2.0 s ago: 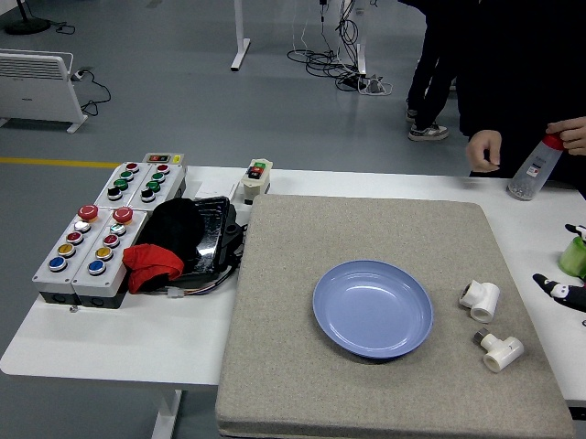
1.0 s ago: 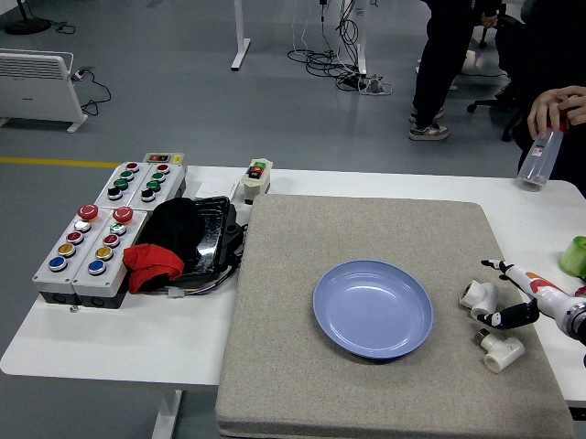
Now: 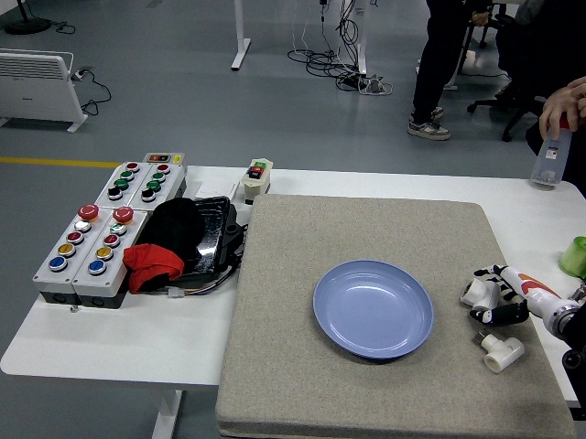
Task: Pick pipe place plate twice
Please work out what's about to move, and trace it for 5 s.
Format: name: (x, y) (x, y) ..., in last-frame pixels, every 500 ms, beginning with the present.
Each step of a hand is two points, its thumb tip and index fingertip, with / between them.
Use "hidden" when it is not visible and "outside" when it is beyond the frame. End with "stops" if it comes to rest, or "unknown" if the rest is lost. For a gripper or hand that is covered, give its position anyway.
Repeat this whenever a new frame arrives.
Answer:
white plastic tee pipe fitting: (482, 297) (474, 287) (439, 275) (402, 284) (401, 299) stops
white pipe valve with metal end: (500, 350) (500, 350) (500, 350) (500, 350) (500, 350) (500, 350) (500, 350) (500, 350) (503, 344) (507, 341) (494, 325)
clear plastic bottle with red cap: (553, 152) (556, 159) (561, 161) (569, 163) (569, 162) (571, 159) (567, 159) stops
five-fingered robot hand: (470, 313)/(474, 273) (461, 302)/(467, 267) (428, 292)/(431, 256) (393, 301)/(391, 258) (388, 305)/(386, 250) (458, 303)/(470, 252) (478, 359)/(483, 305) (481, 369)/(483, 326) (490, 357)/(490, 319) (494, 352)/(491, 321) (483, 335)/(479, 304)
human hand on the left: (572, 112)/(572, 130) (581, 137)/(573, 153) (581, 136)/(576, 149) (584, 137)/(581, 144) (584, 135)/(582, 143) (584, 129)/(582, 136) (580, 131)/(580, 143) (581, 137)/(581, 151) (583, 134)/(583, 153) stops
human hand on the right: (577, 83)/(568, 86) (564, 65)/(541, 94) (557, 79)/(543, 108) (566, 85)/(550, 107) (570, 90)/(552, 106) (573, 70)/(555, 102) (568, 74)/(552, 101) (561, 89)/(553, 108) outside outside outside

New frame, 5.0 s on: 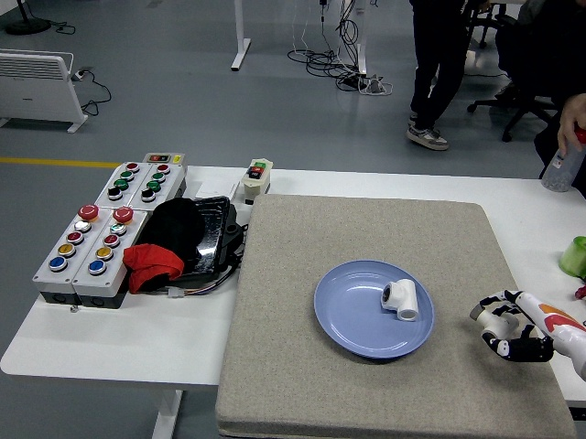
white plastic tee pipe fitting: (401, 299) (401, 299) (401, 299) hidden (401, 299) (401, 299) (401, 299) (401, 299) (401, 299) (401, 308) (442, 297)
white pipe valve with metal end: (494, 325) (423, 296) (365, 293) (342, 306) (352, 317) (352, 317) (352, 317) (352, 317) (352, 317) (356, 316) (400, 301)
clear plastic bottle with red cap: (567, 161) (566, 161) (566, 161) (566, 161) (565, 161) (571, 161) (564, 175) (559, 180) stops
five-fingered robot hand: (483, 335)/(479, 304) (414, 309)/(407, 275) (359, 309)/(347, 275) (337, 323)/(323, 290) (348, 326)/(329, 284) (360, 292)/(338, 246) (460, 209)/(474, 163) (538, 201)/(557, 173) (575, 230)/(584, 215) (580, 230)/(584, 216) (572, 235)/(582, 222)
human hand on the left: (583, 130)/(580, 151) (583, 129)/(583, 147) (578, 130)/(575, 146) (570, 134)/(558, 145) (518, 128)/(512, 134) (500, 146)/(495, 149) (430, 155)/(421, 158) (412, 208)/(394, 219) (410, 272)/(398, 301) (401, 288)/(391, 326) (436, 279)/(431, 311)
human hand on the right: outside (571, 89)/(559, 101) (568, 94)/(557, 107) (566, 106)/(552, 123) (570, 113)/(561, 118) (574, 99)/(570, 108) (563, 129)/(557, 138) (562, 146)/(559, 157) (565, 151)/(561, 159) stops

